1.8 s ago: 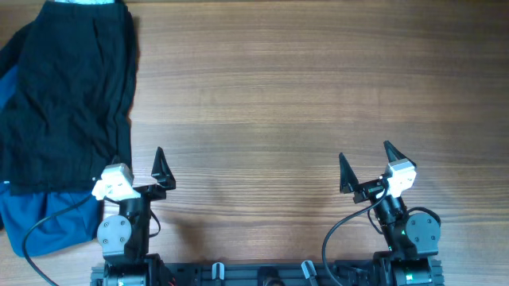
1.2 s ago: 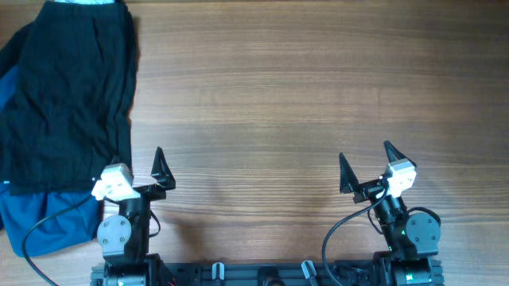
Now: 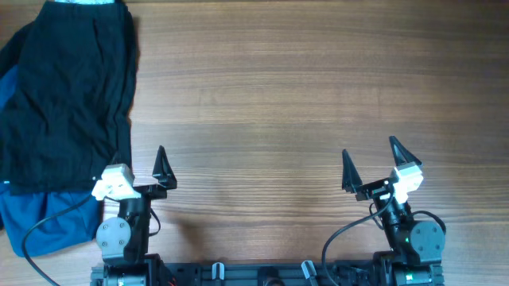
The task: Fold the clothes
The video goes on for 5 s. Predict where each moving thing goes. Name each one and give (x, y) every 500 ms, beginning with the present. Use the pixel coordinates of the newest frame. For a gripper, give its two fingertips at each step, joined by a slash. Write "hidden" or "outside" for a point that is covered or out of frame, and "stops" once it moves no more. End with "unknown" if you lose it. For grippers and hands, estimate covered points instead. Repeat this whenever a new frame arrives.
black shorts: (70, 103) (70, 103) (70, 103) (70, 103) (70, 103) (70, 103) (159, 118) (248, 132) (248, 132) (249, 133) (279, 131)
robot's left gripper: (114, 153)/(156, 147) (101, 107)/(149, 101) (105, 40)/(149, 32) (90, 39)/(125, 31) (98, 40)/(131, 35) (113, 42)/(113, 42) (260, 25)/(260, 25) (322, 59)/(360, 73) (177, 54)/(218, 45) (184, 70)/(222, 62) (185, 66)/(223, 57)
robot's right gripper: (346, 151)/(390, 137) (340, 61)/(387, 36) (305, 34)/(335, 16) (310, 38)/(336, 26) (307, 40)/(332, 29) (308, 36)/(331, 26) (388, 8)/(409, 8) (429, 9)/(451, 12) (355, 61)/(378, 61) (349, 84)/(356, 85) (422, 95)/(426, 99)

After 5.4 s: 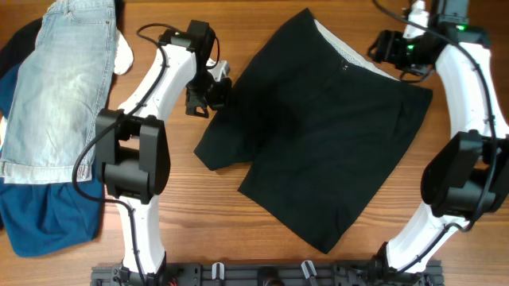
black shorts: (318, 127) (318, 127) (328, 131) (333, 133) (331, 131) (329, 130) (317, 125) (303, 119) stops
robot's left gripper: (211, 111)/(245, 109) (212, 114)/(236, 115) (221, 100)/(221, 100) (281, 124)/(312, 135) (225, 83)/(258, 87) (253, 93)/(263, 96) (186, 49)/(186, 49) (136, 88)/(171, 70) (208, 152)/(231, 147) (206, 103)/(225, 99) (216, 109)/(216, 109)
robot's right gripper: (369, 52)/(395, 60) (364, 47)/(389, 53) (364, 46)/(389, 52) (365, 43)/(390, 48) (366, 41)/(390, 46) stops

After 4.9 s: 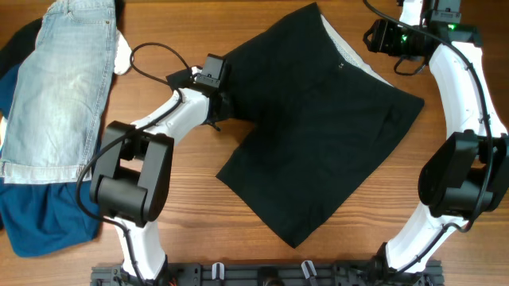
black shorts: (303, 118) (302, 116) (301, 115) (299, 113) (297, 112) (296, 111) (296, 110) (297, 111) (255, 107) (243, 107) (243, 106)
robot's left gripper: (215, 108)/(219, 108) (207, 103)/(208, 103) (215, 108)/(232, 105) (216, 91)/(216, 91) (200, 110)/(215, 108) (235, 160)/(253, 157) (166, 119)/(183, 108) (219, 144)/(230, 143) (181, 121)/(181, 121) (131, 141)/(163, 117) (180, 210)/(189, 190)
robot's right gripper: (365, 37)/(390, 42) (363, 38)/(387, 43) (363, 38)/(387, 43) (363, 37)/(388, 42) (359, 42)/(383, 47) (363, 52)/(389, 57) (362, 49)/(388, 55) (361, 48)/(387, 54) (353, 45)/(380, 50) (349, 60)/(385, 70) (337, 113)/(364, 129)

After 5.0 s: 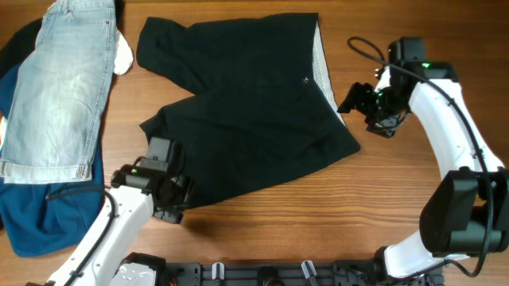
black shorts: (243, 106) (243, 105) (243, 103) (247, 105) (260, 109) (266, 105) (268, 101) (269, 99) (279, 97) (262, 99) (250, 102)
robot's left gripper: (179, 207)/(188, 187) (183, 178)/(183, 178) (182, 176)/(182, 175) (171, 177)/(171, 176) (155, 128)/(155, 128) (182, 62)/(184, 60) (174, 98)/(208, 84) (169, 107)/(202, 94) (166, 110)/(198, 98) (173, 108)/(202, 97) (123, 114)/(148, 94)
robot's right gripper: (340, 112)/(367, 128) (330, 136)/(357, 148) (334, 159)/(348, 165) (349, 133)/(350, 133) (382, 107)/(382, 107) (356, 64)/(356, 64) (355, 80)/(380, 89) (338, 105)/(358, 112) (365, 91)/(365, 92) (258, 77)/(259, 77) (229, 79)/(261, 78)

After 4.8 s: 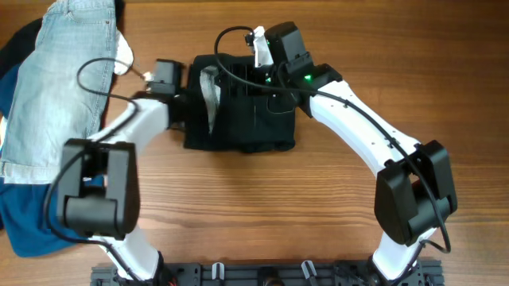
black shorts: (240, 103) (269, 99) (299, 95) (305, 94) (304, 93) (402, 60) (448, 53) (445, 53) (445, 53) (443, 45) (442, 45)
robot's left gripper: (166, 113)/(195, 100) (114, 96)/(140, 73) (131, 92)/(160, 73) (116, 97)/(145, 76) (101, 108)/(128, 84) (102, 108)/(128, 85) (112, 105)/(139, 84) stops
robot's right gripper: (216, 81)/(247, 78) (256, 107)/(270, 102) (327, 85)/(345, 90) (249, 96)/(280, 88) (274, 95)/(275, 95) (401, 45)/(402, 46) (437, 23)/(437, 24) outside/(482, 11) (454, 76)/(454, 76) (417, 41)/(417, 42) (411, 46)/(411, 46)

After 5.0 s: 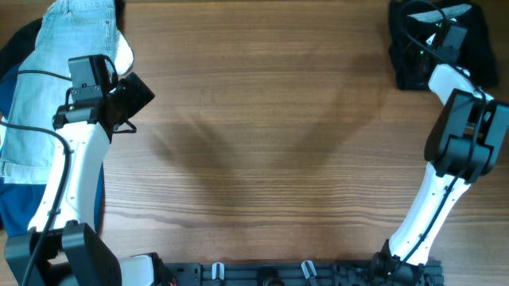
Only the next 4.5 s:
black shorts: (442, 45) (423, 44) stops
robot's left gripper: (115, 107)/(143, 85) (113, 108)/(144, 84) (113, 109)/(144, 85) (113, 109)/(144, 85) (114, 110)/(145, 85) (114, 110)/(145, 85) (103, 102)/(137, 78) (108, 150)/(146, 138) (114, 157)/(151, 146) (114, 157)/(151, 146)
robot's right gripper: (411, 46)/(411, 46) (387, 29)/(404, 40) outside (375, 41)/(427, 39) (360, 144)/(402, 143) stops

